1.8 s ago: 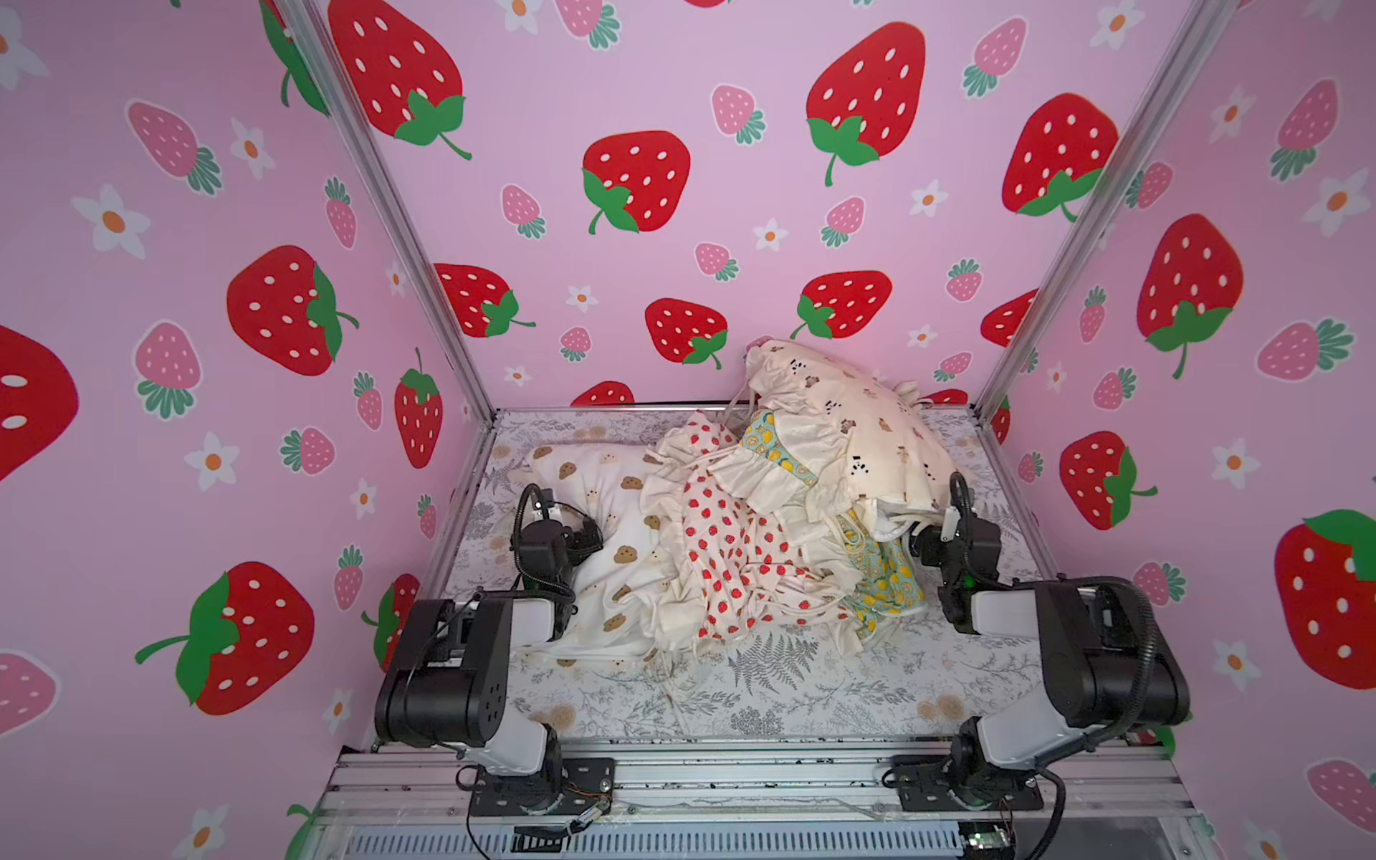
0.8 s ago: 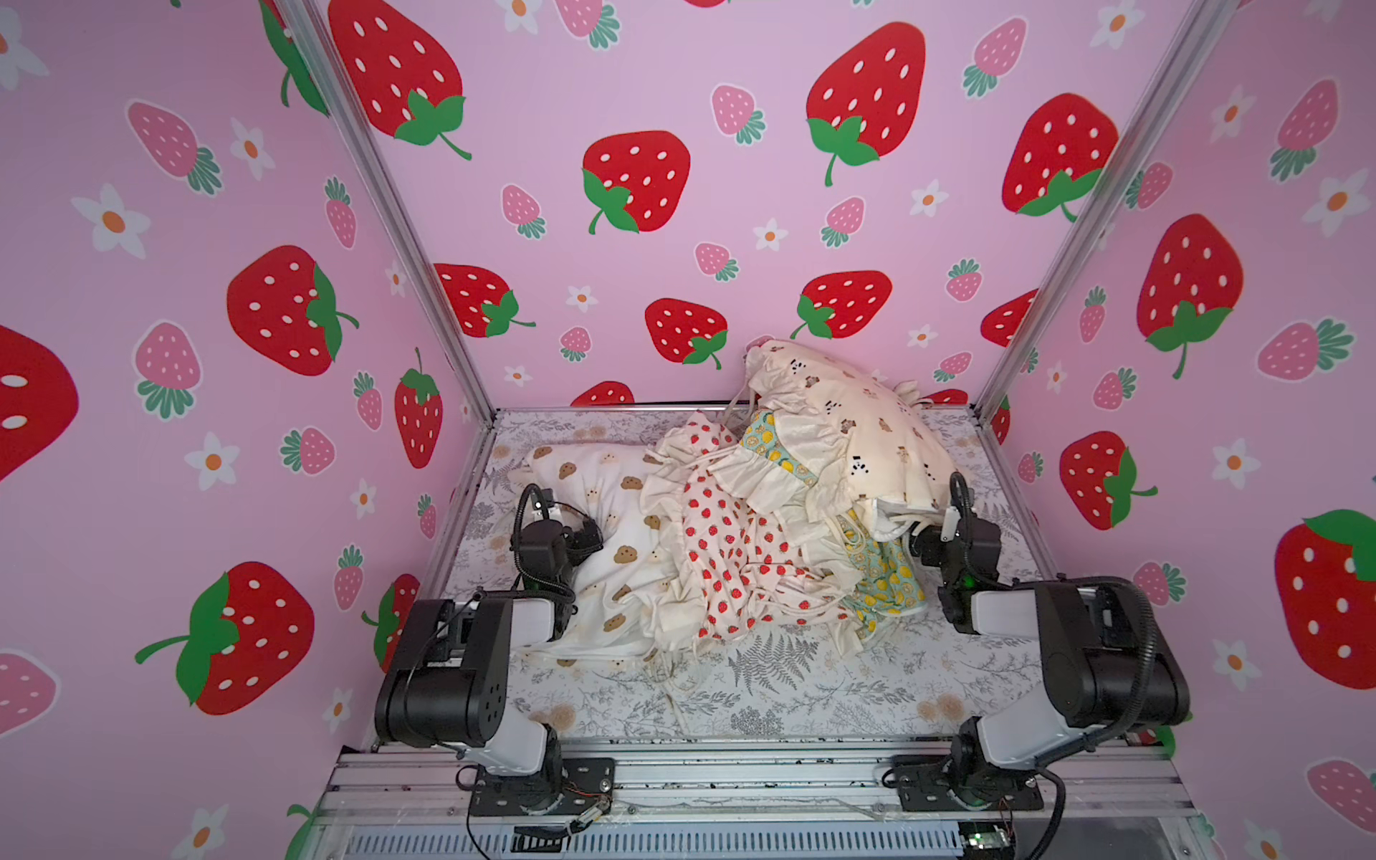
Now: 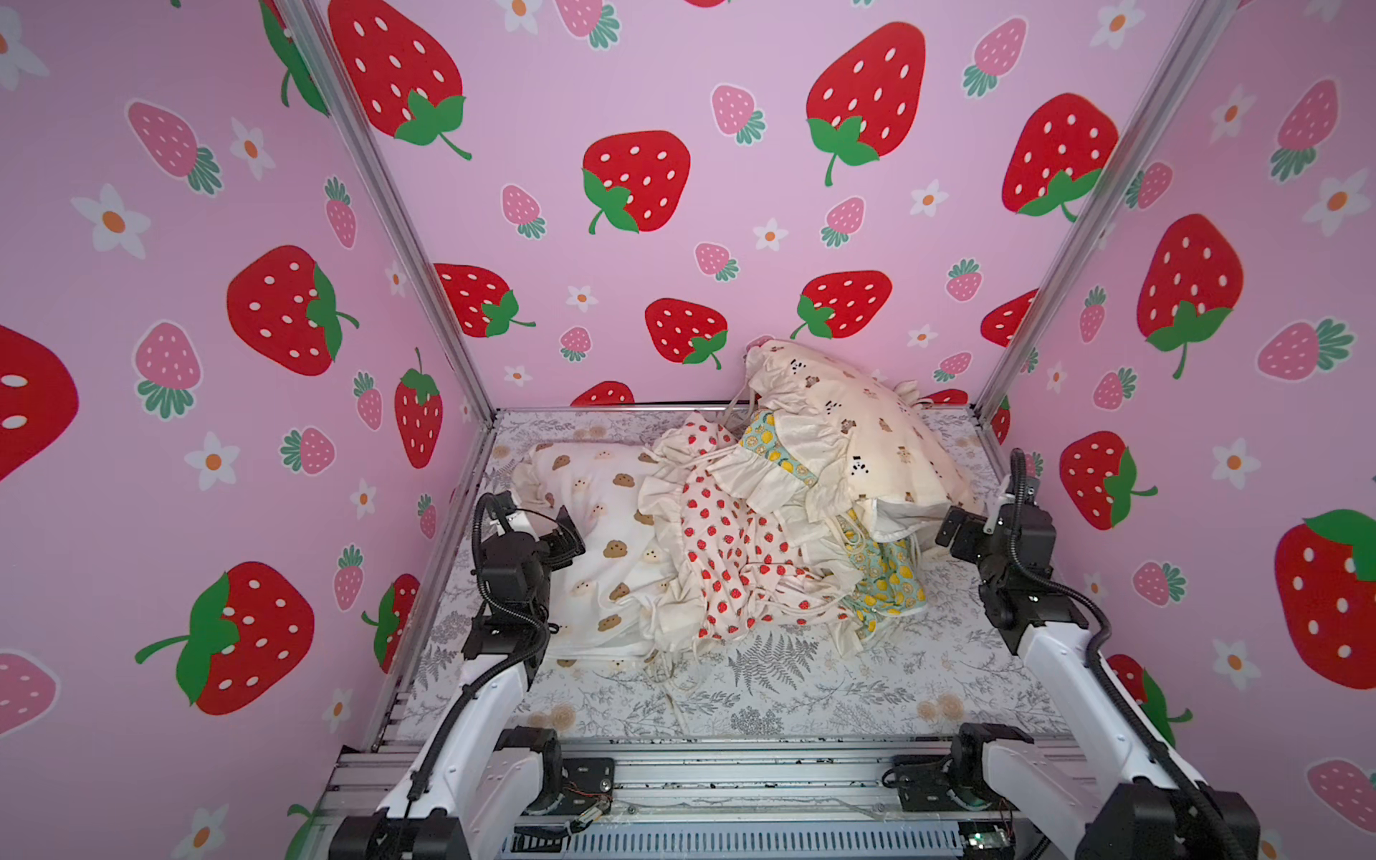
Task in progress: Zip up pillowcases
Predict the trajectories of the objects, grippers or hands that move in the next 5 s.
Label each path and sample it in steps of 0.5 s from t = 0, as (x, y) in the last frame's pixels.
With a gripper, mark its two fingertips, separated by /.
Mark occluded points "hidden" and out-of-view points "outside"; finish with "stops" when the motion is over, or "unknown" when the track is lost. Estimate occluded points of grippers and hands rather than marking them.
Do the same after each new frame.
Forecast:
robot's left gripper: (509, 528)/(563, 510) (509, 570)/(547, 530) (546, 608)/(584, 569) (532, 628)/(574, 586) (506, 637)/(533, 586) (525, 628)/(535, 605) (534, 616)/(536, 611) (540, 614)/(541, 611) (539, 618)/(539, 617) (527, 621)/(527, 620) (523, 617)/(523, 616)
robot's right gripper: (954, 511)/(1014, 530) (932, 540)/(988, 565) (789, 582)/(844, 579) (657, 602)/(710, 585) (627, 607)/(675, 589) (676, 583)/(727, 575) (729, 549)/(778, 546) (701, 575)/(755, 566) (658, 607)/(708, 596) (652, 600)/(693, 591) (647, 570)/(668, 563)

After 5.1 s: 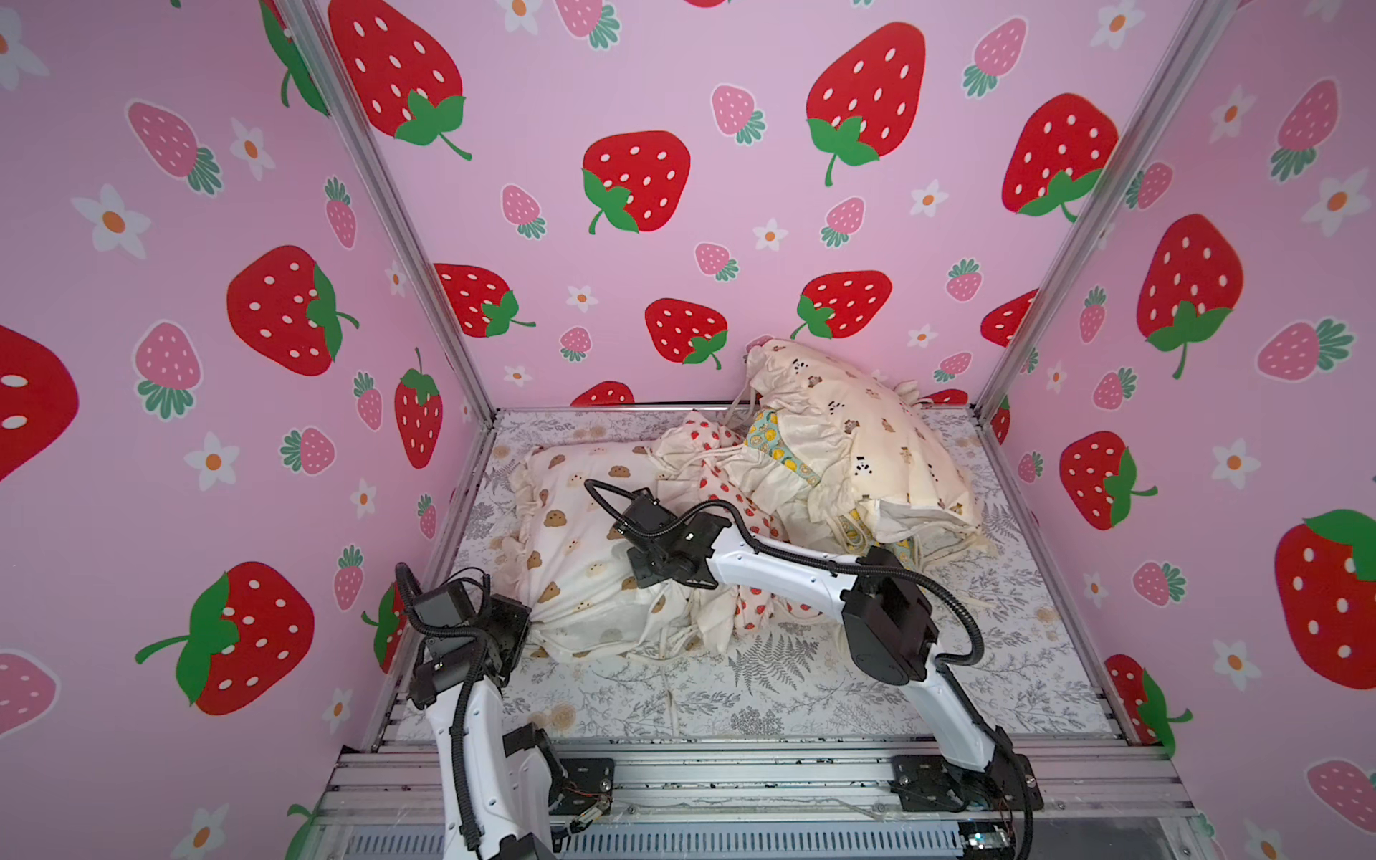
white pillow with brown bear print: (606, 546) (577, 534) (569, 521) (630, 504) (643, 513) stops
robot's left gripper: (524, 616)/(524, 615) (512, 600)/(512, 599) (506, 561)/(506, 560) (582, 519)/(582, 518) (581, 552)/(605, 519) (585, 615)/(608, 583) (615, 603)/(629, 575) (621, 590)/(631, 570) (628, 588)/(640, 564) (630, 571)/(631, 569) (623, 564)/(625, 562)
robot's right gripper: (645, 559)/(657, 555) (592, 506)/(594, 505) (578, 461)/(580, 460) (649, 425)/(650, 423) (704, 453)/(705, 452) (709, 450)/(710, 450) (708, 453)/(710, 452) (708, 457)/(709, 456) (706, 458)/(708, 458) (708, 466)/(713, 464) (712, 494)/(744, 478)

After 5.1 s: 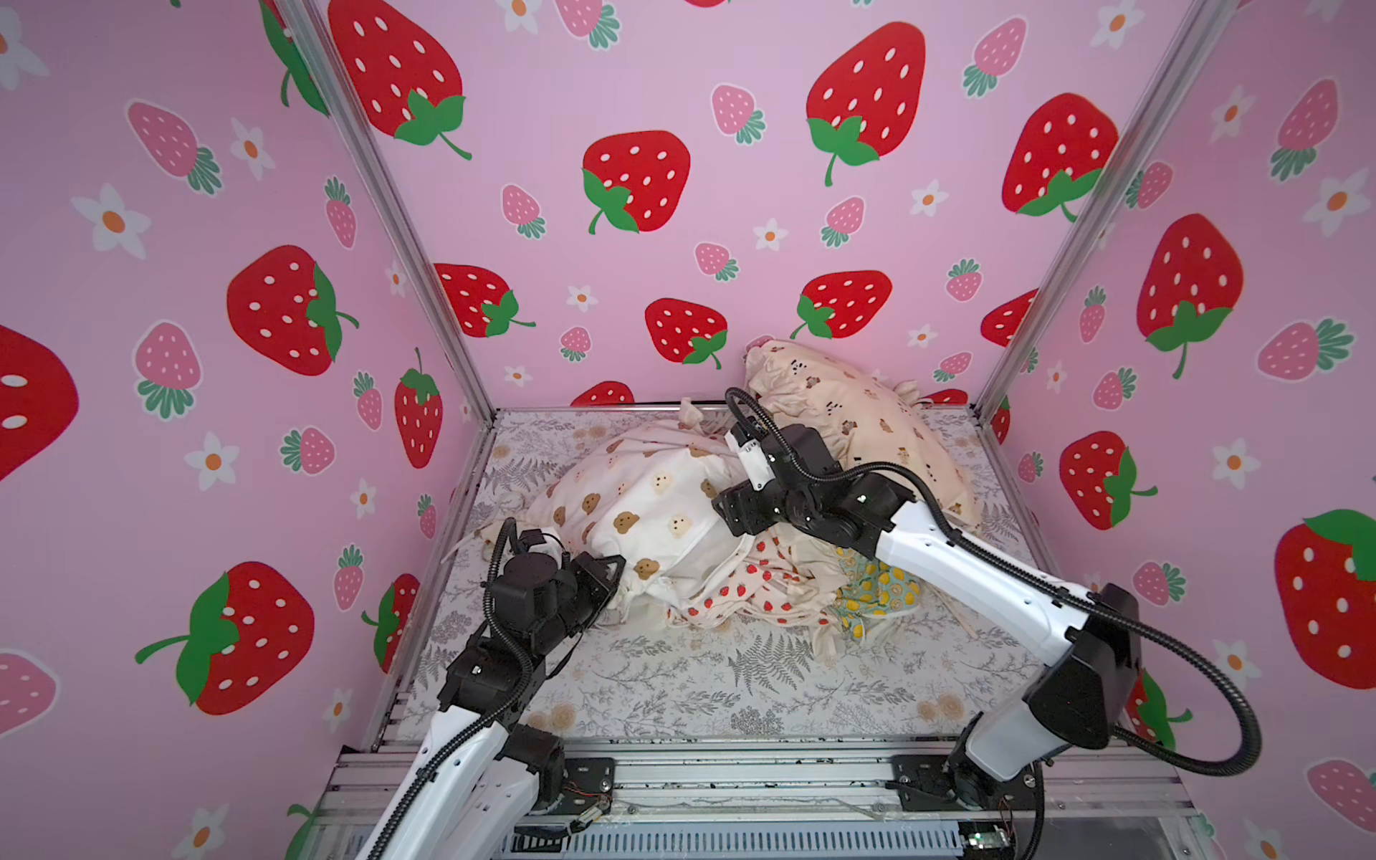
robot's right gripper: (713, 505)/(750, 485) (683, 578)/(707, 559) (655, 604)/(670, 589) (649, 601)/(659, 591) (650, 594)/(656, 589) (654, 590)/(655, 589) (660, 591)/(669, 585) (640, 597)/(653, 592) (643, 598)/(655, 595) (644, 588)/(654, 587) (648, 586)/(650, 586)

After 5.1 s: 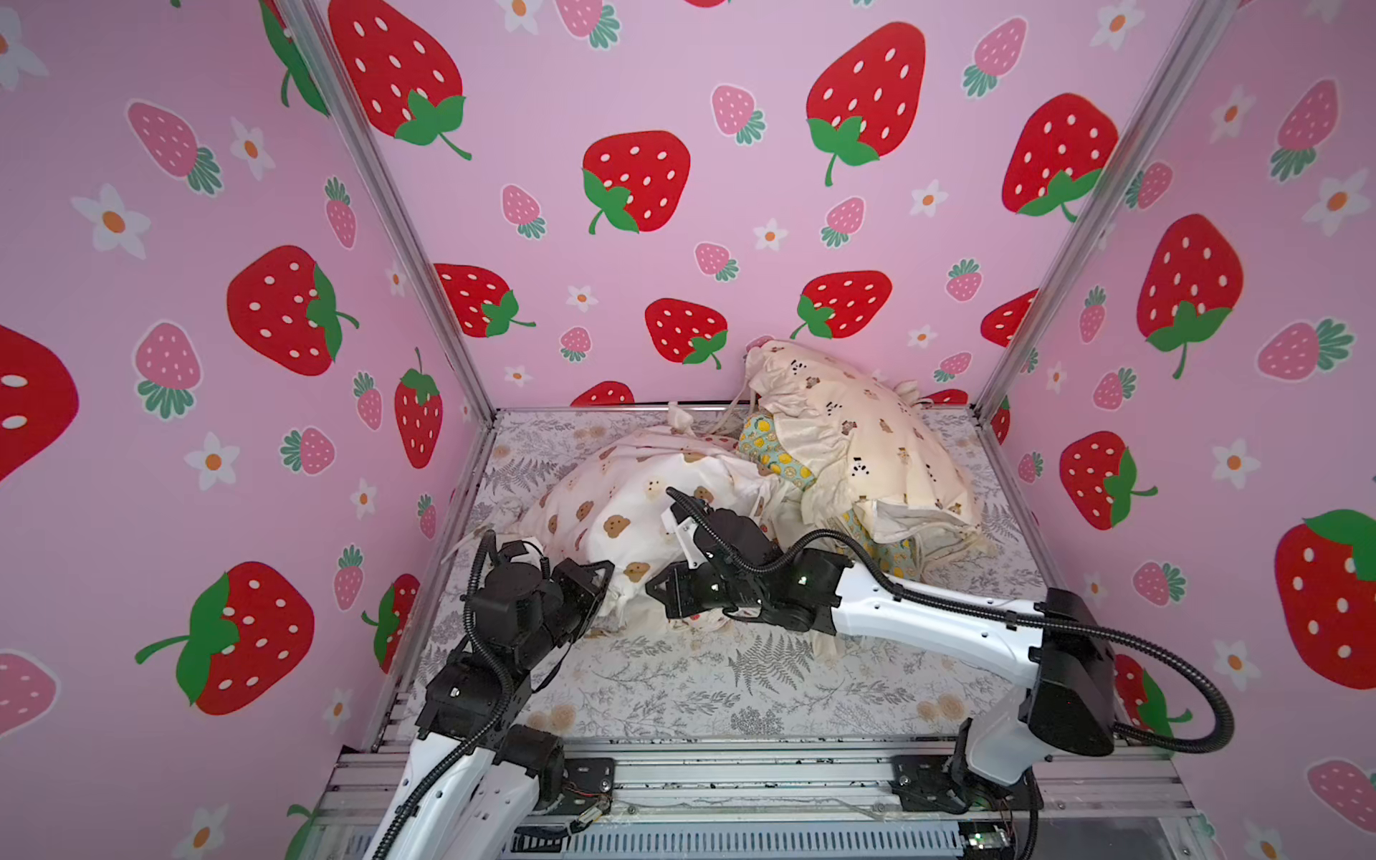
white pillow with brown bear print: (647, 522) (646, 524) (641, 526) (634, 529) (622, 532) (610, 535) (598, 537) (600, 559) (603, 562) (587, 560) (541, 549)
robot's left gripper: (610, 566)/(611, 564) (608, 571)/(608, 569) (609, 573)/(610, 571) (586, 560)/(587, 557) (555, 552)/(556, 550) (506, 535)/(506, 533) (485, 554)/(498, 521) (537, 571)/(558, 543) (655, 591)/(685, 582) (637, 573)/(658, 561) (544, 594)/(560, 574)
robot's right gripper: (648, 586)/(650, 585) (655, 579)/(657, 578) (671, 574)/(672, 574) (683, 567)/(685, 567) (719, 548)/(721, 547) (751, 523)/(753, 522) (718, 516)/(719, 515) (701, 523)/(716, 517) (738, 519)/(780, 508) (766, 541)/(811, 535) (781, 533)/(812, 532)

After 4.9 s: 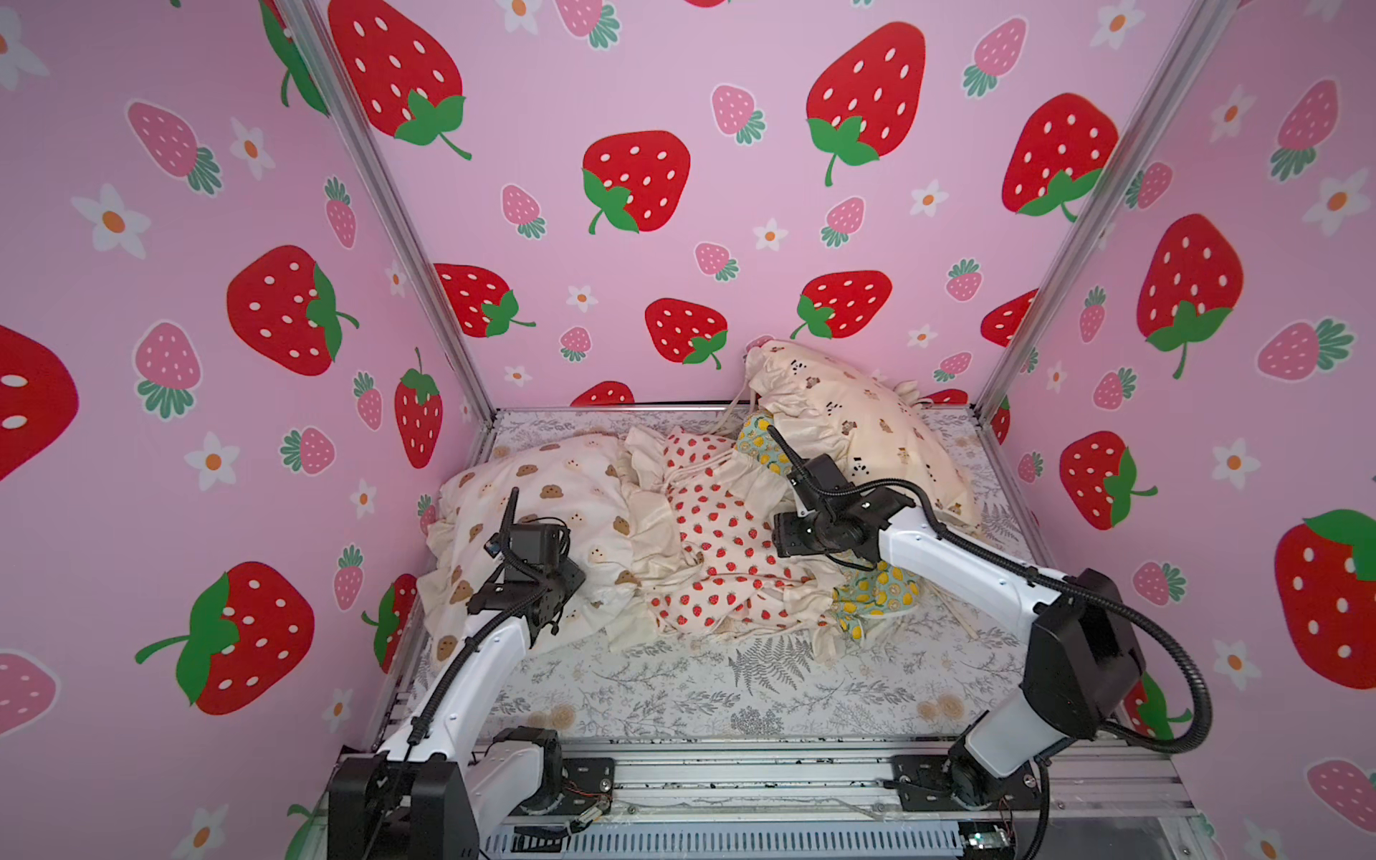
robot's left gripper: (554, 590)/(571, 570) (563, 598)/(590, 573) (635, 595)/(668, 581) (620, 580)/(642, 568) (592, 579)/(608, 567) (587, 584)/(602, 571) (580, 583)/(594, 571) (586, 580)/(606, 563) (653, 584)/(681, 575) (696, 596)/(729, 588) (702, 580)/(734, 569)
robot's right gripper: (776, 537)/(808, 535) (809, 512)/(840, 512) (768, 532)/(816, 517) (703, 598)/(744, 568) (692, 604)/(721, 582) (715, 583)/(721, 580) (735, 533)/(737, 532) (753, 483)/(755, 482) stops

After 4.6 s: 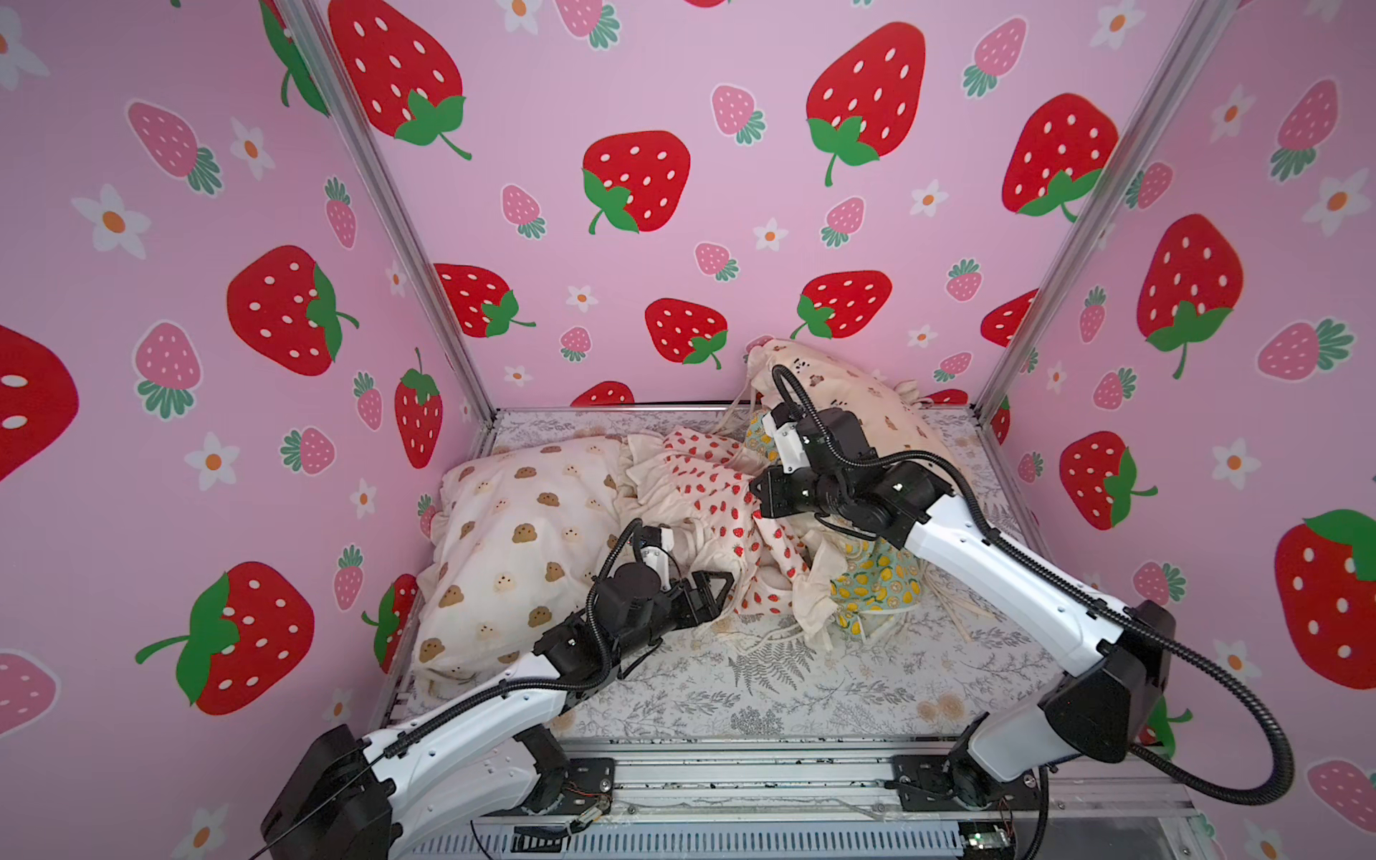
robot's left gripper: (699, 586)/(732, 578) (701, 579)/(733, 567) (714, 558)/(737, 550) (722, 547)/(737, 542) (728, 541)/(730, 540) (709, 531)/(710, 531) (662, 527)/(662, 527) (648, 532)/(649, 532) stops
robot's right gripper: (752, 486)/(753, 485) (754, 482)/(755, 482) (755, 489)/(756, 489) (755, 488)/(757, 488) (755, 496)/(757, 496) (753, 495)/(763, 494) (742, 502)/(768, 498) (712, 547)/(738, 535) (687, 568)/(703, 560) (682, 569)/(699, 560) (678, 565)/(691, 557)

